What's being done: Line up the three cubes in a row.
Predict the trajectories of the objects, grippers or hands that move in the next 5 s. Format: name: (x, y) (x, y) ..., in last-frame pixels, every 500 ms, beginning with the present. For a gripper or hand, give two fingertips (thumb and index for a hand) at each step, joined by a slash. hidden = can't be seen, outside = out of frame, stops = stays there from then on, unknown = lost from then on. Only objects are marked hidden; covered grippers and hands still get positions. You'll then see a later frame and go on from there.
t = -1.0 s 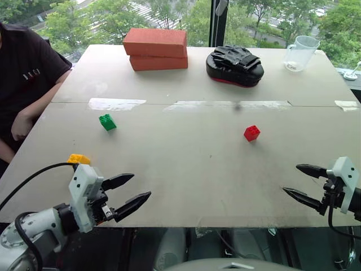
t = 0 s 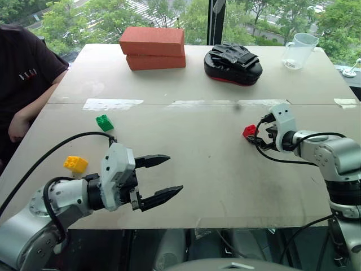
red cube: (250, 133) (246, 134) (239, 137) (229, 140) stops
green cube: (105, 123) (101, 125) (99, 126) (100, 125) (101, 124) (104, 123) (122, 125) (150, 129) (179, 132) (195, 138) (199, 141)
left gripper: (170, 158)/(183, 186) (168, 163)/(181, 191) (166, 167)/(180, 196) (164, 169)/(178, 196) (151, 165)/(168, 188) (90, 143)/(117, 147) (98, 130)/(122, 130) (138, 129)/(153, 135) (178, 129)/(183, 140) (195, 134)/(199, 146) (183, 133)/(189, 146)
right gripper: (260, 121)/(247, 138) (251, 126)/(244, 140) (241, 130)/(239, 143) (230, 132)/(231, 146) (228, 129)/(229, 148) (226, 118)/(221, 142) (233, 119)/(225, 144) (245, 126)/(236, 150) (258, 133)/(247, 156) (266, 140)/(254, 162) (265, 142)/(253, 165)
human hand: (23, 137)/(14, 142) (19, 140)/(10, 145) (17, 142)/(8, 147) (18, 141)/(8, 146) (19, 140)/(9, 145) (22, 137)/(13, 142) (23, 137)/(14, 142) (22, 137)/(13, 141) stops

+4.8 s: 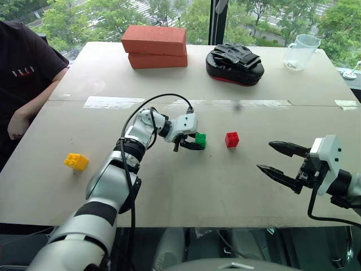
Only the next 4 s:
yellow cube: (76, 161) (72, 165) (73, 165) (77, 161) (104, 148) (152, 138) (167, 140) stops
left gripper: (200, 136)/(204, 148) (157, 128)/(167, 141) (102, 134)/(122, 144) (65, 155)/(86, 157) (103, 145)/(112, 151) (152, 132)/(156, 144) (169, 134)/(170, 146) (172, 133)/(170, 154) (136, 148)/(148, 167)
right gripper: (269, 143)/(256, 165) (260, 141)/(249, 164) (248, 143)/(241, 169) (238, 152)/(236, 181) (239, 157)/(236, 188) (252, 155)/(245, 182) (260, 154)/(250, 179) (261, 155)/(250, 181) (286, 161)/(274, 181)
human hand: (22, 134)/(13, 139) (16, 139)/(7, 143) (17, 138)/(7, 143) (22, 134)/(13, 139) (25, 130)/(16, 135) (23, 132)/(14, 137) (21, 135)/(12, 139) (16, 136)/(6, 139) (16, 145)/(8, 151)

